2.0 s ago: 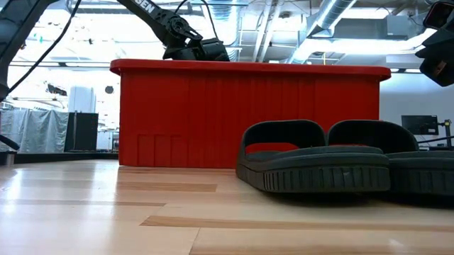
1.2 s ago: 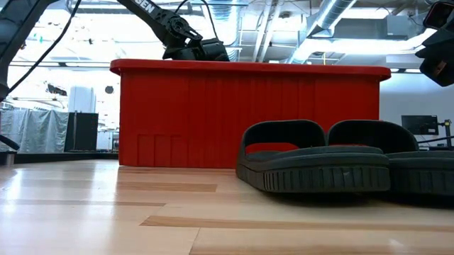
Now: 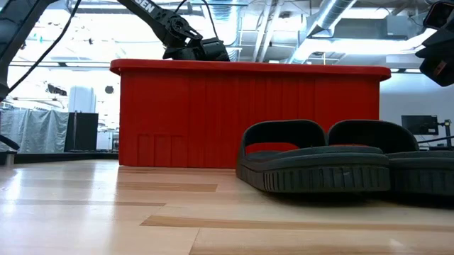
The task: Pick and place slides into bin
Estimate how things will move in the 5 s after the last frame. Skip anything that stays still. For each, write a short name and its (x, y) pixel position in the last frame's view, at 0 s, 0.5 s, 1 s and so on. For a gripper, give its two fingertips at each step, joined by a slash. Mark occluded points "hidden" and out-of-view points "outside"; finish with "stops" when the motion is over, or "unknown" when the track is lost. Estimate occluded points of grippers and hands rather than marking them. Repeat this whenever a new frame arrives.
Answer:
robot's left gripper: (218, 132)/(215, 134) (218, 132)/(215, 134) (218, 132)/(216, 134) (220, 116)/(217, 117) (216, 77)/(215, 77) (219, 17)/(214, 6) (218, 1)/outside outside outside (120, 34)/(103, 20) (110, 56)/(93, 46)

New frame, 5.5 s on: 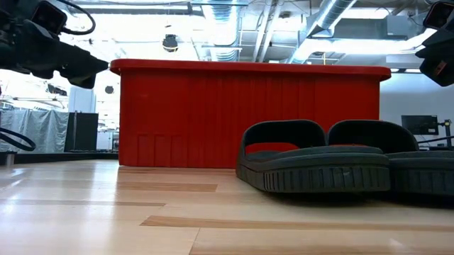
robot's right gripper: (424, 46)/(418, 54) (424, 46)/(418, 54) (418, 54)/(413, 60) (388, 0)/(384, 9) outside outside outside outside outside outside (442, 236)/(402, 205)

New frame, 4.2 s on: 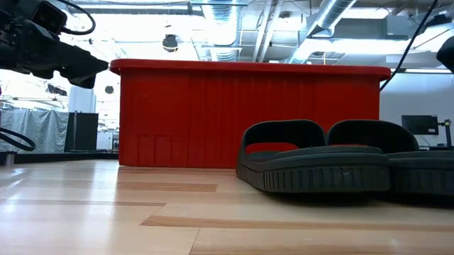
black slide sandal: (410, 158) (411, 161) (411, 163) (392, 120) (361, 47) (342, 3) hidden hidden (278, 82) hidden hidden
robot's right gripper: outside outside/(439, 183) (431, 217)/(422, 211) outside outside outside outside outside (290, 52)/(290, 52) (297, 92)/(297, 92) (303, 103)/(303, 103)

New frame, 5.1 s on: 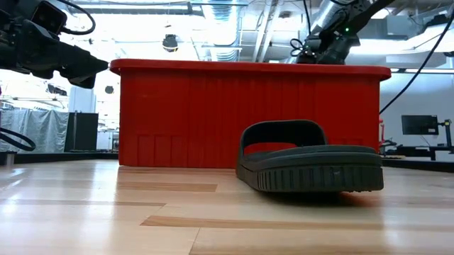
robot's right gripper: (305, 103)/(305, 103) (310, 108)/(310, 109) (314, 112)/(313, 112) (316, 112)/(314, 115) (315, 113)/(313, 116) (289, 99)/(289, 99) (269, 71)/(269, 72) (252, 60)/(253, 60) (251, 51)/(251, 50) (281, 67)/(280, 68) (299, 94)/(295, 97)

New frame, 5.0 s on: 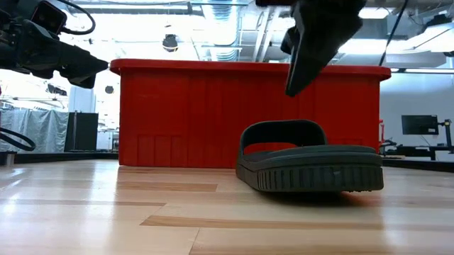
black slide sandal: (309, 157) (309, 157) (309, 157) (309, 160) (312, 166) (312, 166) (315, 153) (323, 88) hidden hidden (251, 1)
robot's right gripper: (299, 94)/(295, 97) (314, 73)/(305, 84) (342, 90)/(331, 99) (352, 144)/(339, 145) (360, 206)/(347, 198) (336, 221)/(333, 218) (342, 162)/(342, 162) (366, 1)/(366, 1) outside outside outside

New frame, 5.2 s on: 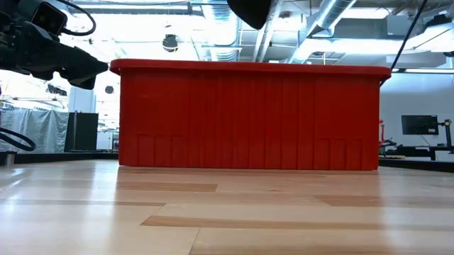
black slide sandal: (251, 1) (251, 16) (255, 45) (259, 74) (261, 92) hidden hidden hidden hidden hidden hidden
robot's right gripper: outside outside (278, 20)/(278, 20) (286, 46)/(286, 46) (276, 77)/(276, 77) (273, 96)/(273, 96) (272, 93)/(272, 93) (274, 95)/(274, 95) (282, 99)/(282, 99) (280, 98)/(280, 98) (280, 106)/(280, 106)

